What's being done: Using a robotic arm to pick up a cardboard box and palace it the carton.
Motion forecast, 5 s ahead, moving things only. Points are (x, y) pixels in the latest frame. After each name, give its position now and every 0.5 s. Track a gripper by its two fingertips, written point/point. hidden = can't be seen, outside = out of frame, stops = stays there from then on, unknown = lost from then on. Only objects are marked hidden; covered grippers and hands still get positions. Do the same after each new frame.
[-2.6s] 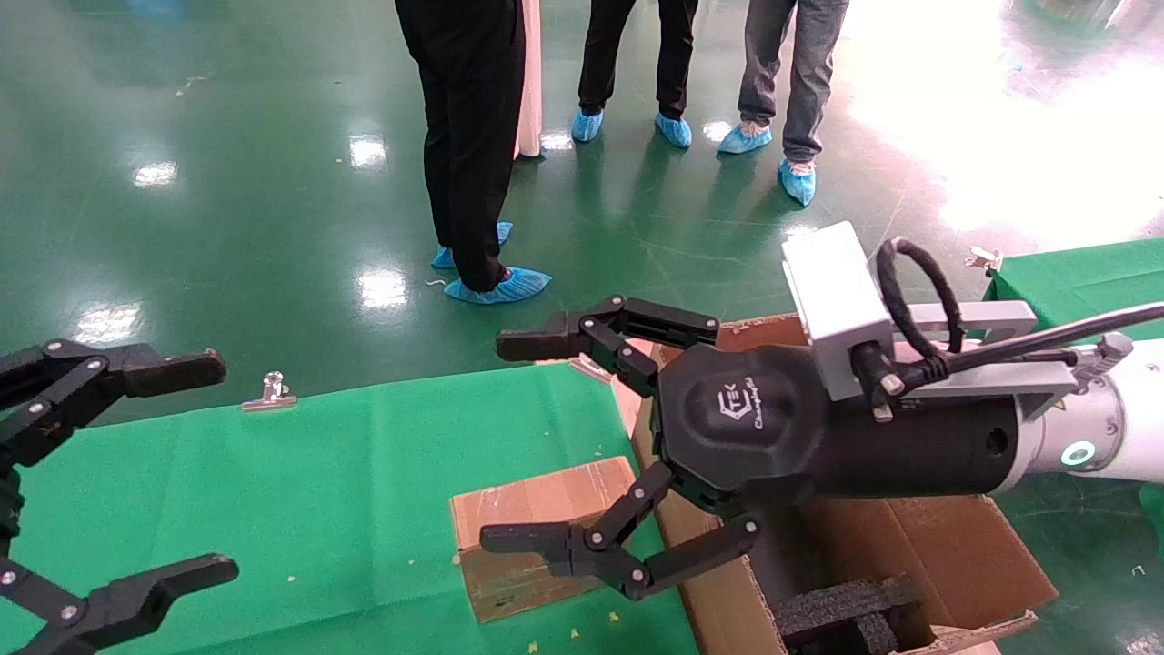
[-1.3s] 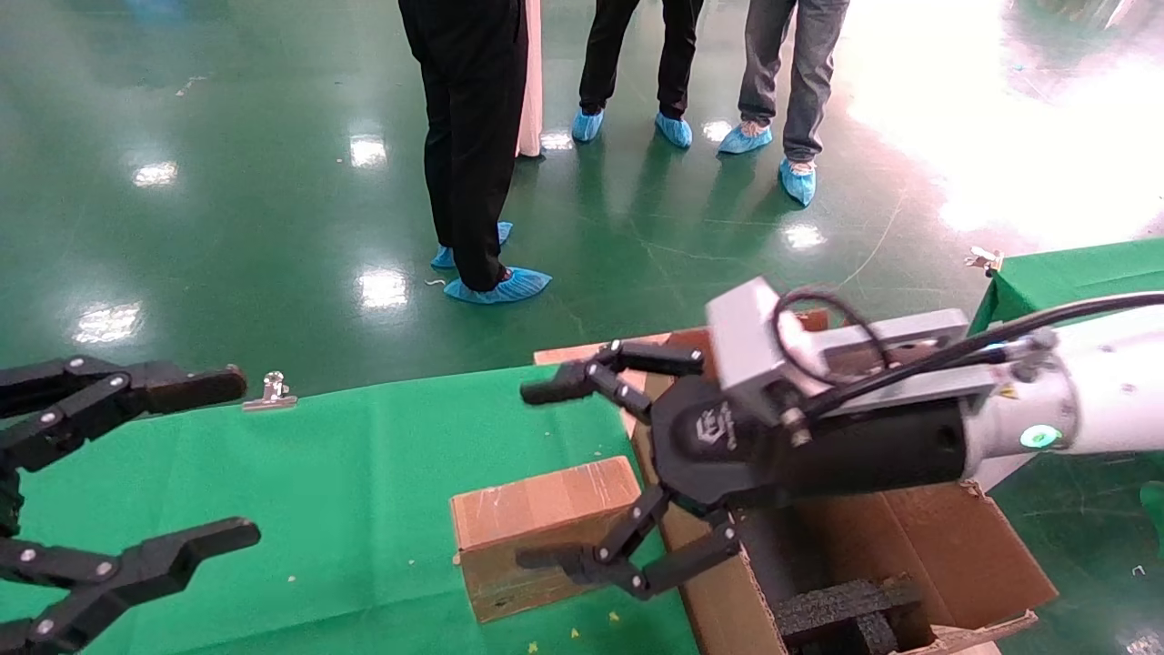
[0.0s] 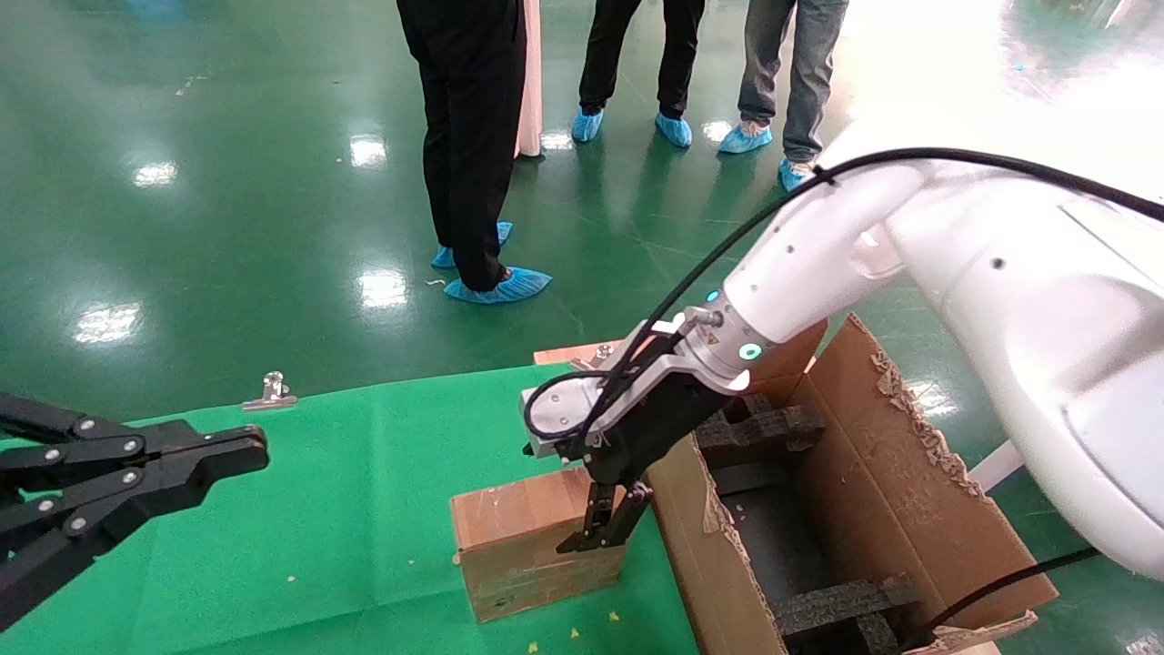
small brown cardboard box: (544, 539) (544, 539) (544, 539) (542, 537) (539, 497) (589, 402) (651, 296) (774, 304) (845, 377) (880, 417) (881, 438)
robot's left gripper: (94, 536)/(93, 526) (94, 537)/(93, 524) (92, 559)/(87, 505) (75, 605)/(66, 475) (48, 647)/(39, 456) outside/(33, 452) stops
robot's right gripper: (544, 547)/(517, 471) (553, 544)/(521, 472) (550, 544)/(521, 474) (543, 538)/(520, 485) (534, 510)/(523, 483) (536, 348)/(531, 329) (605, 264)/(601, 245) (762, 298)/(760, 281) (860, 390)/(857, 373) (857, 403)/(858, 390) (855, 415)/(862, 408)

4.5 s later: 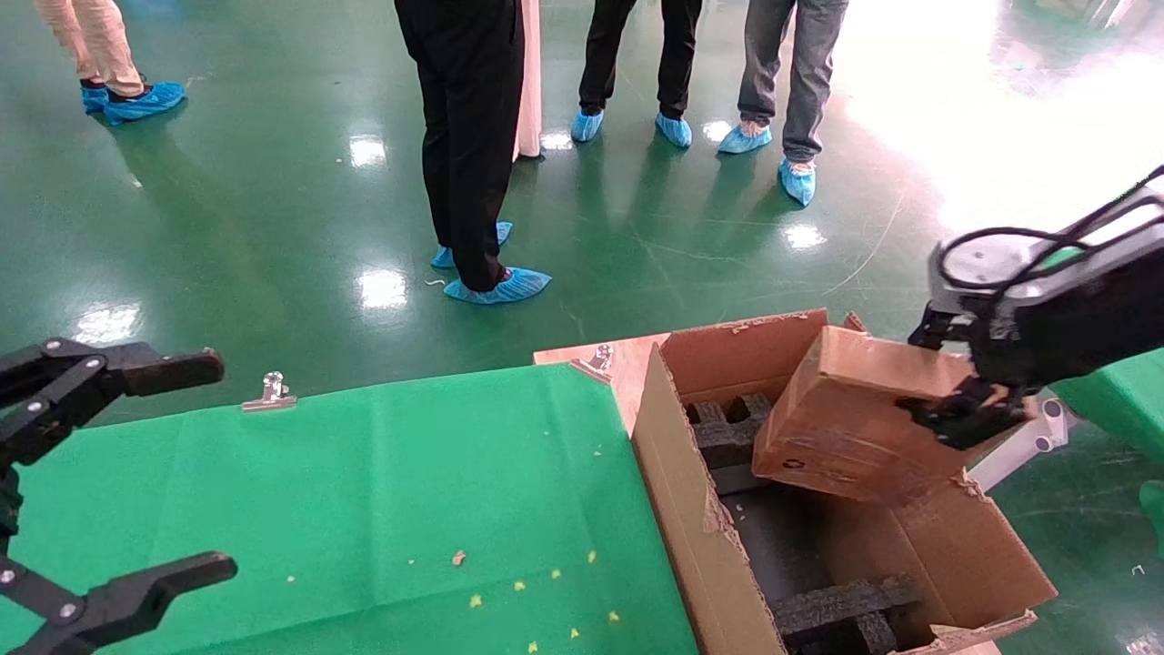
small brown cardboard box: (880, 417) (881, 438) (909, 459) (917, 449) (906, 453) (888, 462) (873, 469) (864, 480) (860, 491) (856, 495) (851, 502)
robot's right gripper: (857, 403)/(858, 390) (855, 415)/(862, 408) (881, 427)/(890, 423) (890, 417)/(900, 412) (878, 420)/(888, 416) (862, 428)/(872, 424) (848, 435)/(857, 431) (834, 454)/(843, 450) (829, 470)/(837, 466) (824, 476)/(832, 472) (821, 476)/(837, 469)

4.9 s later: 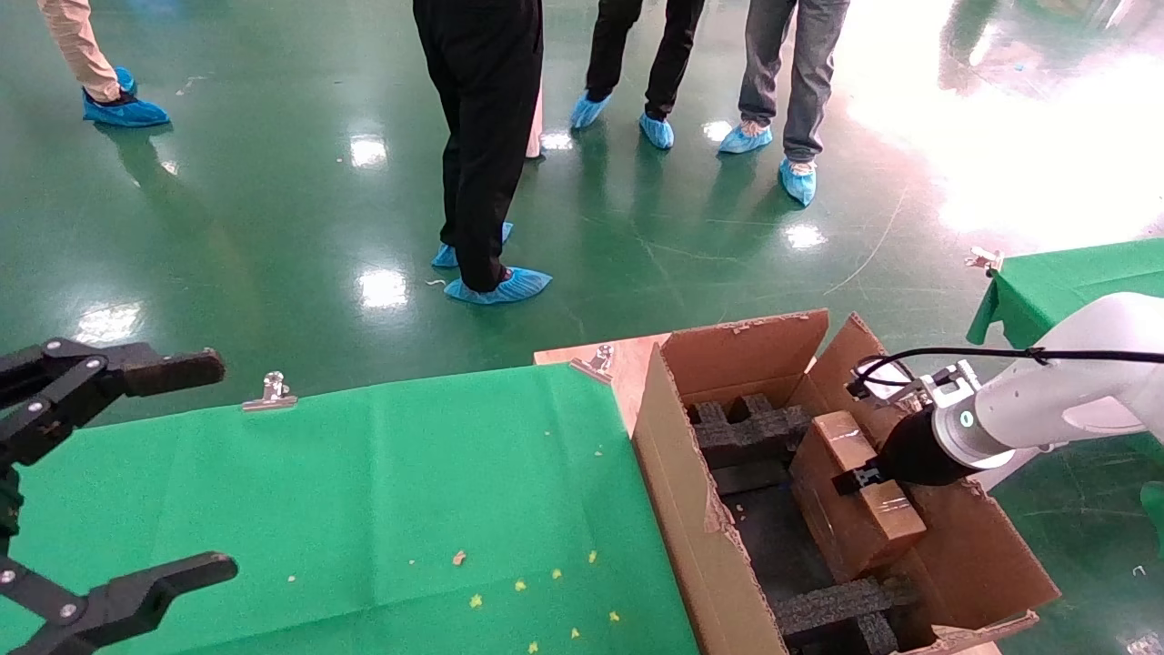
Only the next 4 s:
small brown cardboard box: (855, 497) (834, 523) stops
robot's right gripper: (822, 476)/(835, 470) (813, 465)/(844, 451) (773, 362)/(817, 334) (686, 295)/(729, 247) (651, 304)/(691, 247) (580, 356)/(614, 294) (511, 413)/(540, 335) (472, 459)/(495, 361) (472, 511)/(483, 378)

